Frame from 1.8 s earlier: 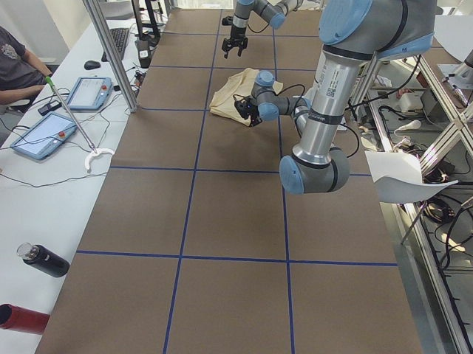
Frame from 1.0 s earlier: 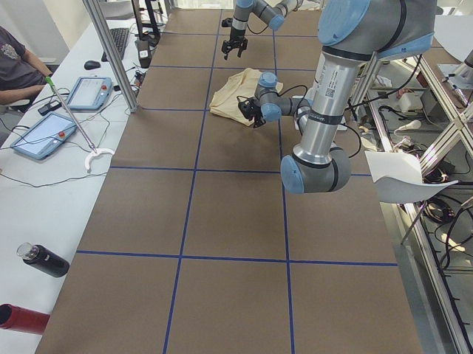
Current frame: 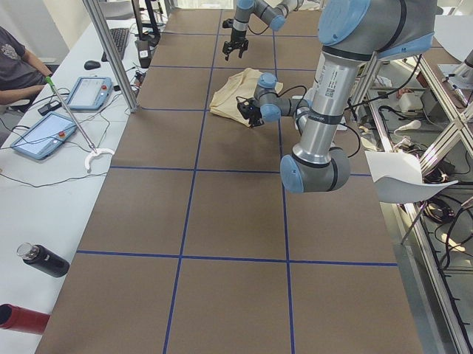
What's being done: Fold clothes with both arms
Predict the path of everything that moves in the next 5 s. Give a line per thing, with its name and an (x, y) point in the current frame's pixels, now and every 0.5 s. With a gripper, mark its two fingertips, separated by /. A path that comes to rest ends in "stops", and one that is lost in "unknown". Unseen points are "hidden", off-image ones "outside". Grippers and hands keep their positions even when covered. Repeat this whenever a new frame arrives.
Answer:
pale yellow shirt: (241, 96) (240, 97) (239, 98) (234, 105) (229, 111) stops
robot's left gripper: (252, 127)/(250, 124) (249, 126)/(248, 124) (245, 124)/(245, 124) (214, 121)/(214, 121) (178, 124)/(177, 120) (179, 119)/(177, 110) (181, 119)/(179, 109) (181, 119)/(179, 109) (181, 118)/(179, 109) (181, 116)/(180, 106) (182, 114)/(180, 104)
robot's right gripper: (227, 61)/(239, 58) (227, 61)/(239, 58) (227, 60)/(239, 58) (227, 60)/(239, 58) (229, 66)/(241, 63) (240, 80)/(252, 77) (254, 92)/(266, 91) (254, 95)/(266, 93) (253, 95)/(263, 93) (254, 96)/(263, 95) (257, 96)/(257, 96)

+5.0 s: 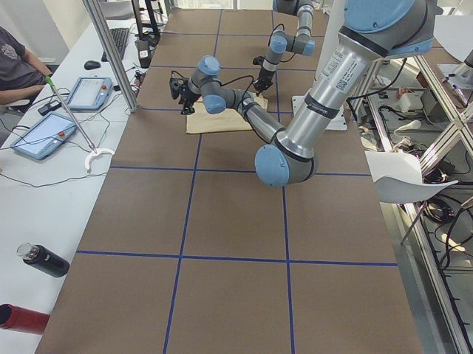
robot's left gripper: (182, 114)/(180, 104) (184, 115)/(182, 105) (215, 114)/(211, 104) (254, 121)/(249, 113) (262, 126)/(256, 119) (265, 125)/(261, 119) (266, 126)/(262, 120) (265, 125)/(263, 122) (264, 122)/(263, 122) (267, 113)/(267, 113) (273, 97)/(273, 97)
robot's right gripper: (257, 96)/(257, 96) (257, 94)/(257, 94) (258, 91)/(259, 91) (259, 91)/(260, 91) (259, 91)/(260, 91) (259, 91)/(260, 91) (259, 91)/(260, 91) (259, 90)/(260, 90) (259, 90)/(260, 90) (262, 87)/(263, 87) (265, 71)/(265, 71)

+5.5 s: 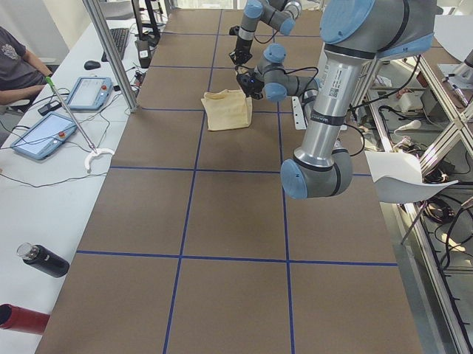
pale yellow shirt: (228, 107) (225, 108) (221, 110) stops
robot's left gripper: (247, 96)/(247, 96) (219, 109)/(219, 109) (206, 118)/(205, 118) (192, 127)/(188, 115) (191, 131)/(189, 114) (187, 147)/(191, 130) (174, 187)/(187, 169) (169, 223)/(187, 204) (180, 245)/(195, 222) (185, 248)/(200, 225) (187, 246)/(200, 222)
robot's right gripper: (237, 71)/(237, 71) (214, 82)/(214, 82) (203, 88)/(204, 88) (181, 76)/(189, 74) (181, 61)/(193, 56) (192, 37)/(199, 32) (207, 15)/(210, 9) (223, 8)/(223, 2) (228, 8)/(228, 2) stops

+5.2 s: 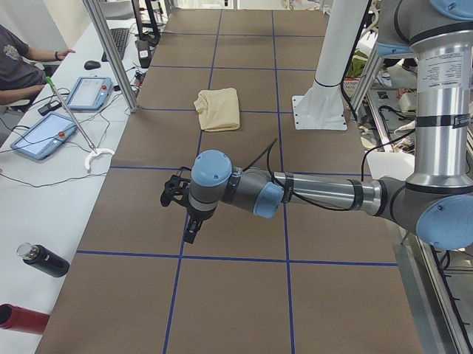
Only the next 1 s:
robot's left gripper: (190, 239)/(201, 214) (192, 232)/(202, 207) (190, 225)/(200, 201)

